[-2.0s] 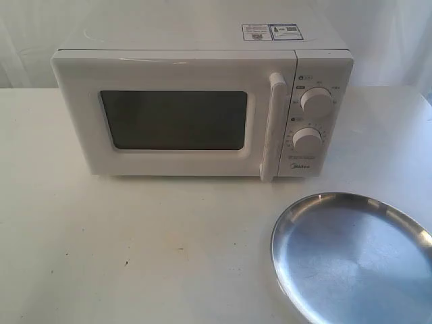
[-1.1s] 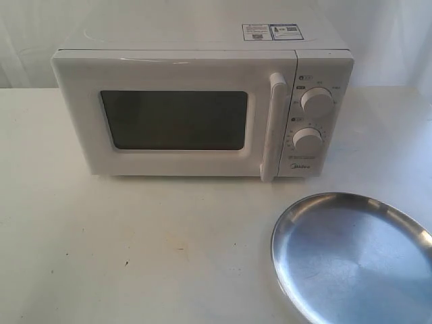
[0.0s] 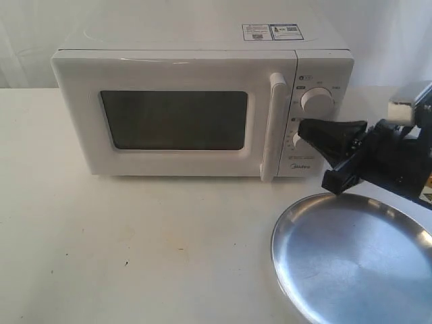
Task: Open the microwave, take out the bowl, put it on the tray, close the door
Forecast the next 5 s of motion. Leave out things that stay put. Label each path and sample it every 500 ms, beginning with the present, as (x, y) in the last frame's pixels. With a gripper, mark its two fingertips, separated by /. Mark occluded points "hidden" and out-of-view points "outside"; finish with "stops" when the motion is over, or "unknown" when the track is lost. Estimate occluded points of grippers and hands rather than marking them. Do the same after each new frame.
white microwave door: (177, 113) (177, 113) (177, 113) (174, 124) (173, 130) (174, 130) (175, 126) (173, 132) (155, 161) (109, 190) (56, 192)
robot's right gripper: (302, 127)/(302, 127) (292, 138)/(303, 127) (267, 129)/(282, 115) (259, 134)/(266, 127) (250, 181)/(252, 173) (266, 176)/(276, 162) (319, 136)/(319, 136) (280, 126)/(281, 126) (239, 176)/(239, 176) (181, 179)/(181, 178) (204, 148)/(204, 147)

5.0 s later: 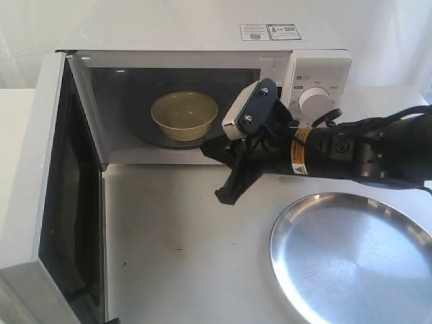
white microwave door: (56, 192) (56, 192) (56, 192) (56, 192) (56, 192) (56, 192) (56, 192) (56, 192) (56, 192) (56, 192) (85, 190)
cream bowl: (184, 115) (184, 115) (184, 115) (197, 108) (255, 150) (316, 197) (378, 245) (391, 254) stops
robot's right gripper: (204, 148)/(204, 147) (174, 144)/(186, 123) (171, 139)/(181, 118) (178, 123)/(179, 121) (216, 157)/(219, 155) (349, 242)/(353, 240) (351, 255)/(355, 253) (314, 250)/(343, 234) (191, 159)/(191, 159) outside outside

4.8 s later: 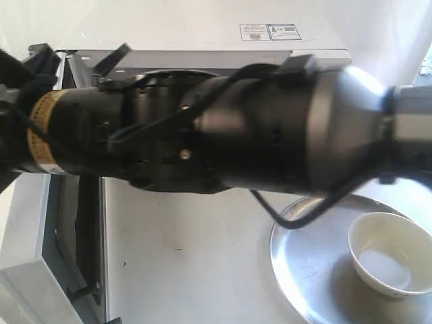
white microwave door: (56, 192) (128, 186) (174, 113) stops
robot's right gripper: outside (65, 110)/(65, 110) (235, 43)/(235, 43) (70, 158)/(70, 157) (165, 197)/(165, 196) outside outside outside outside outside outside

